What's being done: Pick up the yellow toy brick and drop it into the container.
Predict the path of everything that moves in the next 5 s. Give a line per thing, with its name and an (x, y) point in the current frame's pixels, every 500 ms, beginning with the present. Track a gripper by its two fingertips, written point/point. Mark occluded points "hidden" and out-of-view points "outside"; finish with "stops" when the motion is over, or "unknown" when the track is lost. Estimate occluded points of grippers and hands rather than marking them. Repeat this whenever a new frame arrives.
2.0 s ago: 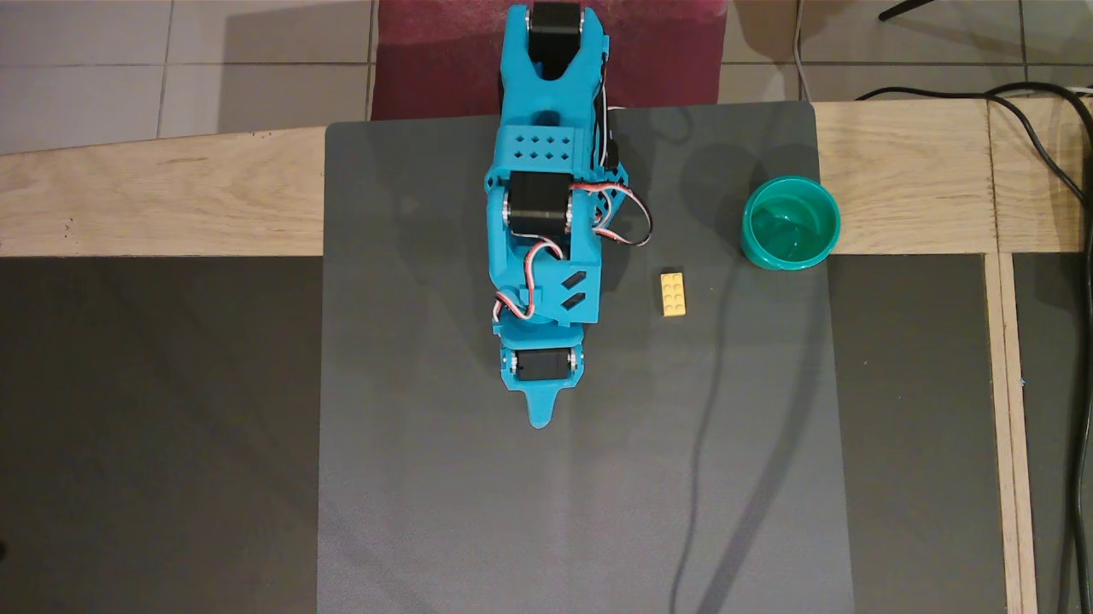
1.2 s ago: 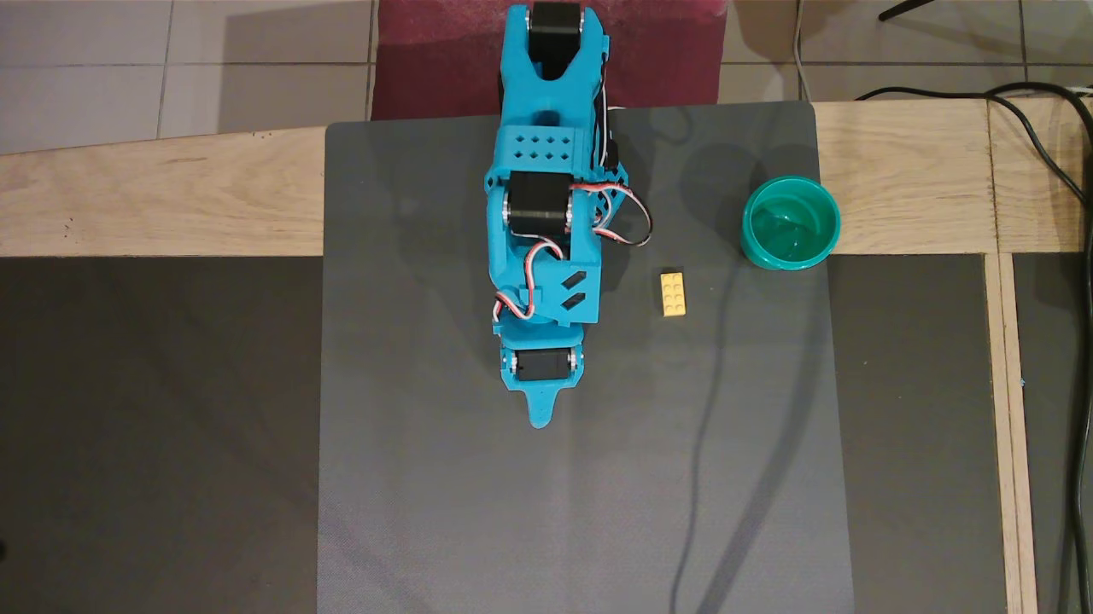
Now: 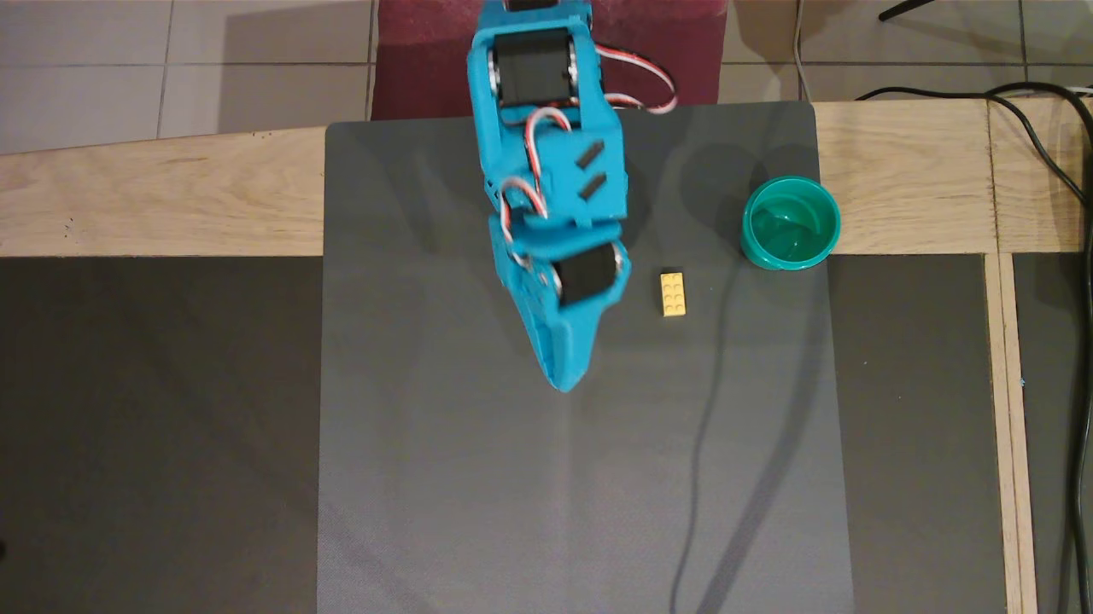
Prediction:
yellow toy brick: (673, 293) hidden hidden hidden hidden hidden (667, 296) (656, 297) (651, 298) (685, 317) (705, 305)
blue robot gripper: (567, 389)/(558, 384) (668, 389)/(649, 379) (702, 305)/(664, 305) (699, 295)/(651, 297) (697, 300)/(652, 300) (692, 292)/(650, 292) (680, 287)/(645, 288) (668, 287)/(643, 288) (663, 288)/(639, 290) (697, 305)/(671, 309) (717, 292)/(690, 297)

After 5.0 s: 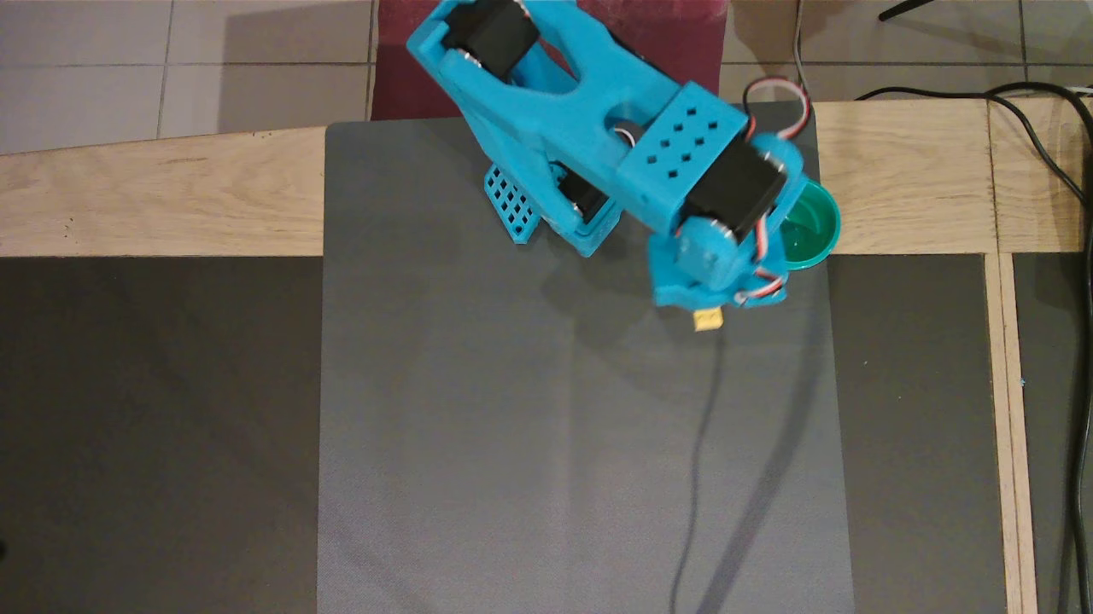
yellow toy brick: (705, 305) (746, 260) (788, 215) (815, 190) (829, 185) hidden hidden hidden (775, 235) stops
blue robot gripper: (717, 292)/(690, 297) (758, 245)/(730, 253) (798, 199)/(769, 210) (825, 175)/(796, 186) (839, 169)/(810, 181) (838, 200)/(803, 211) (831, 248)/(787, 258) (713, 318)/(685, 322) (567, 394)/(561, 389) (539, 409)/(538, 403) (540, 409)/(540, 403)

